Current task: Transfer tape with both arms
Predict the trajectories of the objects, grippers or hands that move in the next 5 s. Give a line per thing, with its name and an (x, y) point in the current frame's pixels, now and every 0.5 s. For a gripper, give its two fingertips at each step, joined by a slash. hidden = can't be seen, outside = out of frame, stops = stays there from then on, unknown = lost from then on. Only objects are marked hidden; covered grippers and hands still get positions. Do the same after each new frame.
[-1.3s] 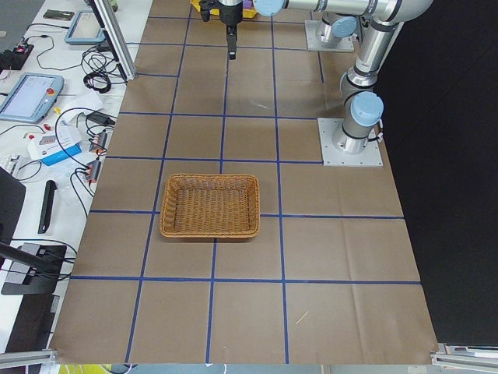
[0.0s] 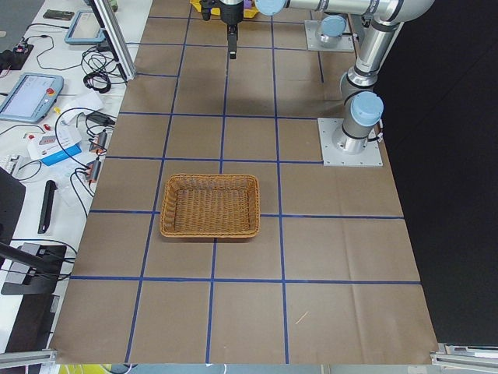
yellow tape roll: hidden hidden hidden hidden hidden hidden (227, 42) (239, 75) (241, 90) stops
left gripper: outside outside outside outside outside outside (224, 42)/(225, 39) (234, 73)/(236, 70) (229, 68)/(231, 64) outside outside
right gripper: (233, 58)/(233, 54) (233, 58)/(233, 54) (233, 58)/(233, 54) (233, 58)/(233, 54) (233, 58)/(233, 54) (233, 58)/(233, 54) (233, 58)/(233, 54) (233, 59)/(233, 54) (234, 62)/(233, 57) (237, 73)/(236, 68) (243, 90)/(241, 84)

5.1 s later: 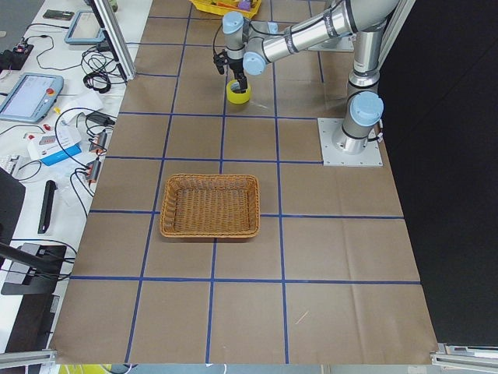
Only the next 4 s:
yellow tape roll: (239, 91) (238, 88) (232, 91) (220, 109) (214, 148) (209, 187) (207, 200) stops
right gripper: (244, 92)/(241, 87) (242, 95)/(240, 90) (236, 101)/(235, 97) (223, 121)/(223, 116) (213, 162)/(214, 156) (203, 203)/(205, 196) (206, 183)/(209, 177) (217, 131)/(218, 125) (228, 78)/(228, 73)

